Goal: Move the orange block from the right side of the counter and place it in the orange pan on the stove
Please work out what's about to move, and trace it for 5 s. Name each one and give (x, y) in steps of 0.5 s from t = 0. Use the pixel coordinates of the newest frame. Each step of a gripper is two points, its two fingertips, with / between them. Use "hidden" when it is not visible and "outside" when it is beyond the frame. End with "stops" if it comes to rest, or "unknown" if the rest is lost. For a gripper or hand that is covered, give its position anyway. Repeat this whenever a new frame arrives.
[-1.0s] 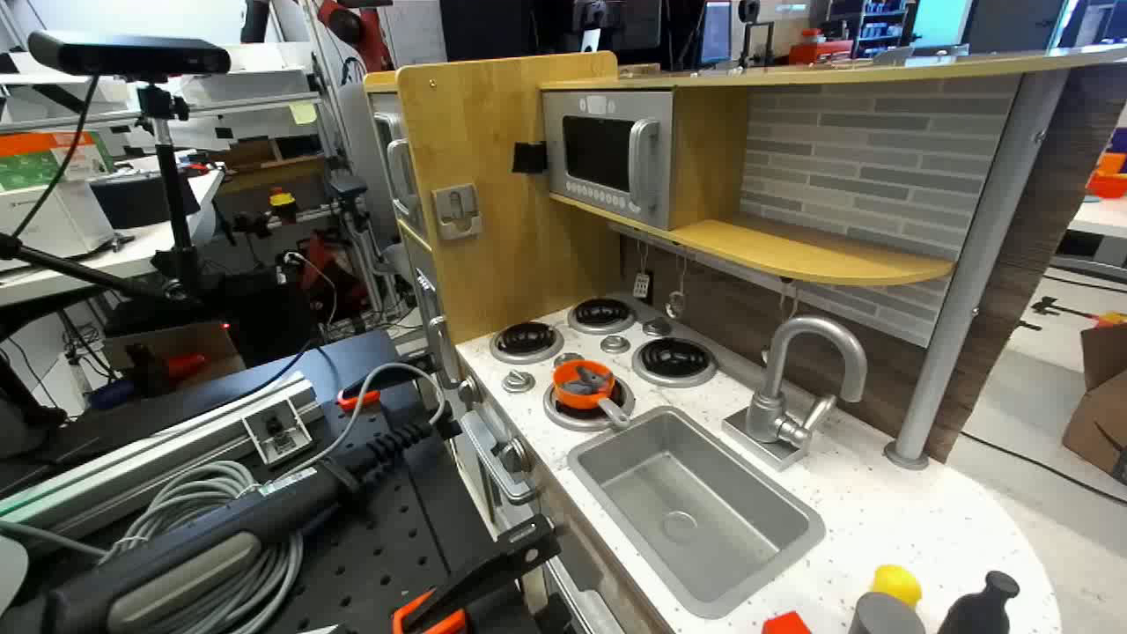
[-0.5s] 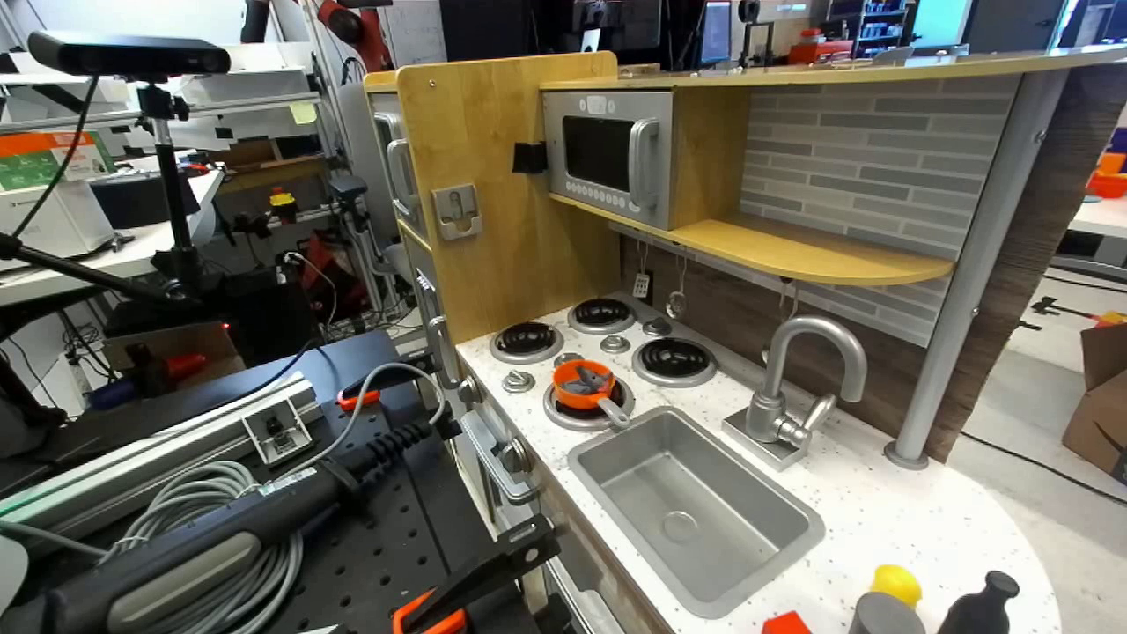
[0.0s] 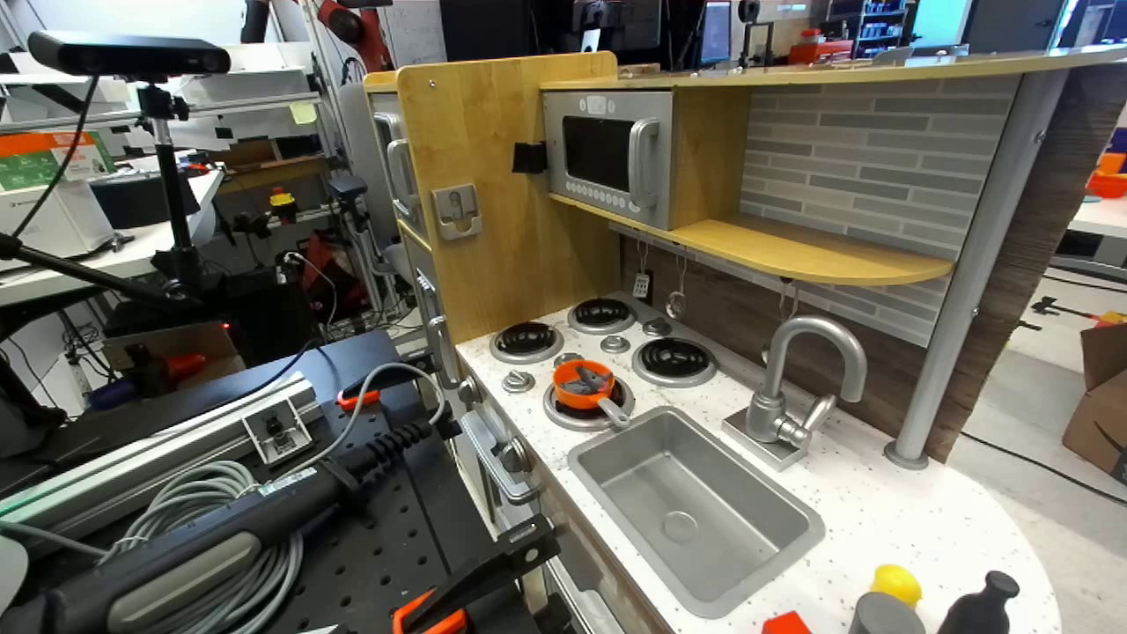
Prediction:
orange block: (787, 629) (787, 629) (787, 629) (787, 629) (784, 625) (779, 625) (778, 625) (778, 625) (778, 625) (766, 617) (754, 609)
gripper: outside outside outside outside (924, 251)/(781, 186) (845, 494)/(743, 404) outside/(755, 536) outside/(756, 589) outside/(742, 593) outside/(720, 594) outside/(730, 619)

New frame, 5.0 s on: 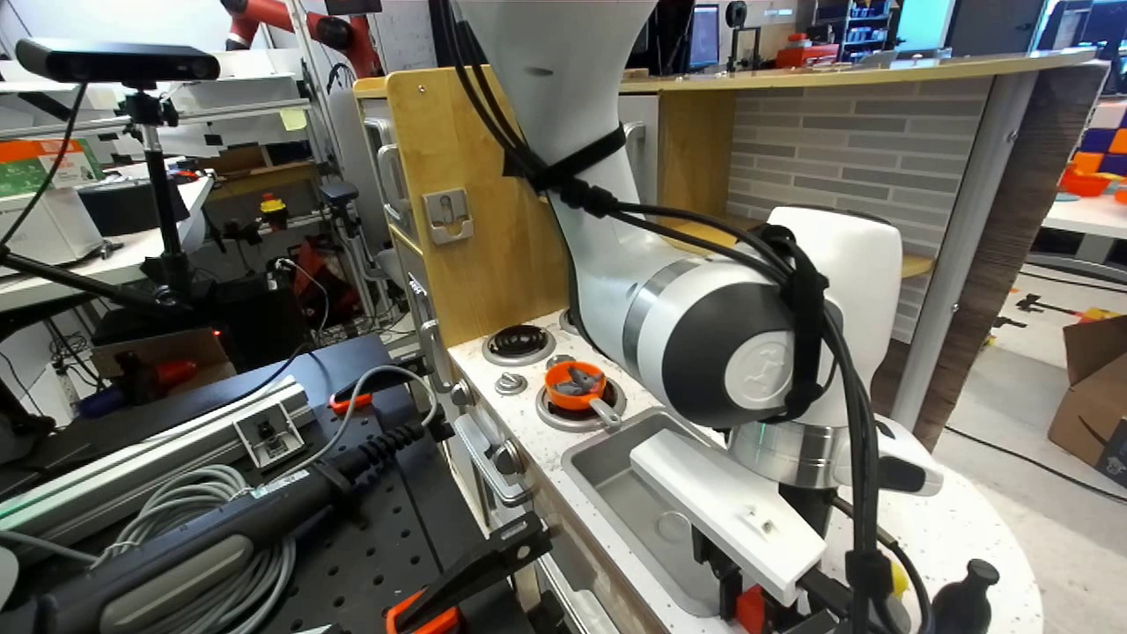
orange block: (754, 609) (740, 570) (674, 481) (603, 394) (563, 358) (554, 338) (552, 348) (556, 368) (562, 373) stops
gripper: outside/(730, 619) (758, 617)/(725, 589) (694, 518)/(663, 499) (619, 422)/(594, 411) (578, 378)/(555, 371) (567, 355)/(543, 351) (567, 364)/(542, 363) (570, 386)/(545, 387) (575, 382)/(552, 383) (589, 381)/(546, 381) (598, 390)/(536, 386)

